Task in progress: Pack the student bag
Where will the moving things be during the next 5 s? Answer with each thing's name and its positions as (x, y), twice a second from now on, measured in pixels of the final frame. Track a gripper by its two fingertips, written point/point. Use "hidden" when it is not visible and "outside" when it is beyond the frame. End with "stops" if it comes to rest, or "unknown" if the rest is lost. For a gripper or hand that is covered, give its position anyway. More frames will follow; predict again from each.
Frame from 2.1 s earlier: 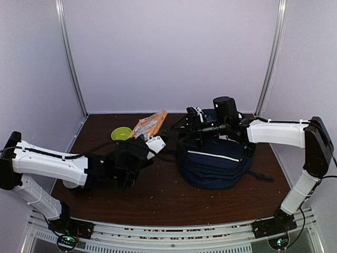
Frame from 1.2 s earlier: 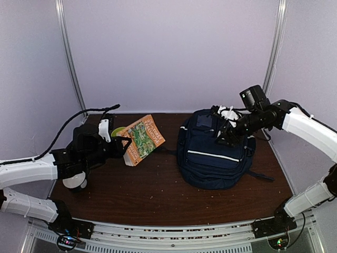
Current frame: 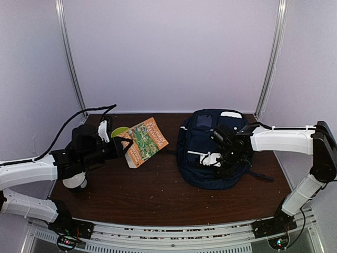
orange paperback book: (144, 142) (144, 143) (144, 145) (149, 148) (158, 154) (174, 157) (191, 151) (199, 147) (199, 142) (200, 139) (204, 138)
robot's left gripper: (129, 142)/(131, 141) (129, 143)/(131, 142) (129, 144)/(132, 143) (133, 147)/(135, 146) (139, 153)/(141, 151) (155, 158)/(156, 156) (176, 148)/(177, 146) (183, 148)/(184, 145) (187, 146)/(188, 143) (190, 136)/(191, 133) (198, 135)/(199, 133)
robot's right gripper: (216, 177)/(216, 168) (213, 180)/(213, 173) (214, 180)/(214, 173) (215, 160)/(215, 159) (213, 124)/(213, 124) (213, 122)/(213, 122) (212, 123)/(212, 122) (213, 122)/(213, 121) (213, 124)/(213, 124) (211, 126)/(212, 126) (211, 127)/(212, 126)

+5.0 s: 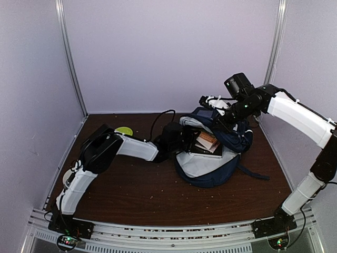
orange paperback book: (204, 138) (206, 141) (205, 145) (205, 145) hidden hidden hidden hidden hidden hidden hidden
navy blue backpack: (213, 147) (213, 148) (213, 148) (213, 148) (213, 147) (213, 147) (211, 146) (204, 143) (196, 141) stops
robot's left gripper: (199, 136)/(200, 133) (201, 145)/(203, 139) (194, 157)/(198, 144) (168, 160)/(175, 149) (158, 131)/(175, 142) (186, 146)/(192, 161) (196, 162)/(196, 178) (189, 166)/(190, 171) (187, 175)/(187, 175) (186, 176)/(186, 176) (184, 171)/(184, 171)
robot's right gripper: (211, 127)/(212, 127) (211, 131)/(211, 130) (212, 130)/(212, 130) (213, 148)/(214, 147) (224, 159)/(225, 152) (257, 164)/(261, 158) (244, 164)/(247, 159) (228, 153)/(231, 147) (228, 155)/(231, 149) (228, 160)/(231, 154) (227, 161)/(229, 157)

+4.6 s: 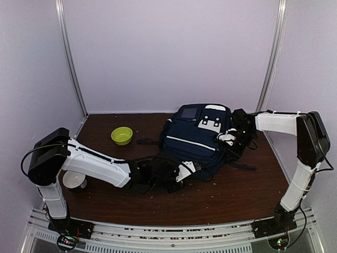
navy blue backpack: (196, 141) (196, 141) (196, 141) (196, 141) (196, 143) (191, 147) (188, 150) stops
robot's left gripper: (186, 175)/(186, 175) (183, 171)/(183, 171) (180, 168)/(180, 168) (178, 165)/(178, 165) (180, 171)/(180, 171) (173, 168)/(173, 168) (155, 175)/(157, 178) (159, 183)/(165, 189) (166, 181)/(172, 186) (172, 185)/(177, 189) (171, 183)/(172, 184)
robot's right gripper: (226, 161)/(230, 155) (227, 160)/(229, 157) (229, 161)/(231, 158) (231, 158)/(231, 158) (229, 163)/(229, 162) (198, 179)/(198, 179) (174, 181)/(176, 180) (192, 164)/(194, 160) (210, 149)/(212, 145) stops

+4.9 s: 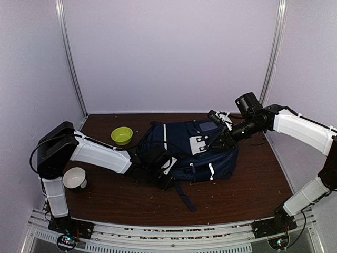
robot's left gripper: (171, 183)/(173, 185) (166, 179)/(166, 179) (167, 182)/(167, 182) (172, 182)/(172, 182) (170, 179)/(175, 181) (170, 179)/(175, 180) (175, 179)/(180, 180) (171, 178)/(172, 178) (171, 181)/(171, 181) stops
robot's right gripper: (210, 147)/(212, 143) (211, 152)/(213, 148) (204, 177)/(204, 170) (207, 178)/(206, 171) (207, 178)/(206, 170) (206, 174)/(206, 167) (206, 172)/(206, 165) (205, 171)/(205, 164) (194, 173)/(194, 165) (178, 182)/(178, 172) (173, 178)/(173, 172)

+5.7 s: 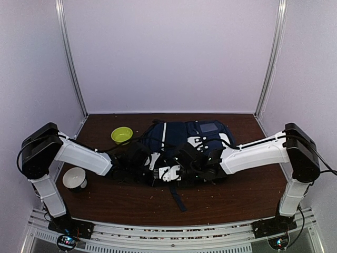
navy blue backpack: (187, 151) (191, 150) (198, 150) (200, 150) (200, 150) (203, 152) (204, 149) (203, 150) (203, 150) (203, 152) (204, 154)
robot's left gripper: (166, 182)/(166, 182) (168, 182)/(168, 182) (167, 181)/(167, 181) (168, 179)/(168, 180) (168, 180)/(168, 180) (168, 179)/(168, 179) (169, 174)/(169, 174) (165, 175)/(165, 175) (165, 175)/(165, 175) (165, 175)/(165, 175) (167, 172)/(167, 172)
robot's right gripper: (174, 175)/(174, 174) (185, 178)/(185, 178) (216, 174)/(216, 174) (216, 172)/(216, 167) (191, 184)/(191, 176) (196, 177)/(196, 177) (225, 170)/(225, 170) (206, 178)/(205, 171) (190, 179)/(189, 171) (180, 177)/(180, 177) (190, 185)/(190, 185)

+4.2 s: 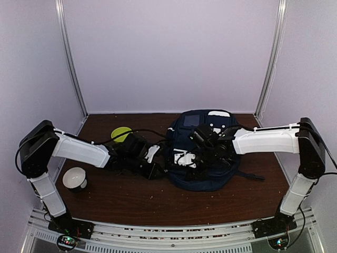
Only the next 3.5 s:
navy blue backpack: (203, 150) (204, 153) (205, 155) stops
robot's left gripper: (165, 175)/(165, 175) (167, 174)/(167, 174) (166, 173)/(166, 173) (163, 166)/(163, 166) (163, 163)/(163, 163) (162, 162)/(163, 162) (149, 156)/(153, 158) (131, 120)/(136, 123)
robot's right gripper: (185, 179)/(185, 172) (182, 179)/(182, 179) (196, 187)/(196, 187) (198, 188)/(198, 188) (198, 188)/(198, 188) (198, 188)/(198, 188) (201, 184)/(200, 174) (227, 124)/(235, 111)

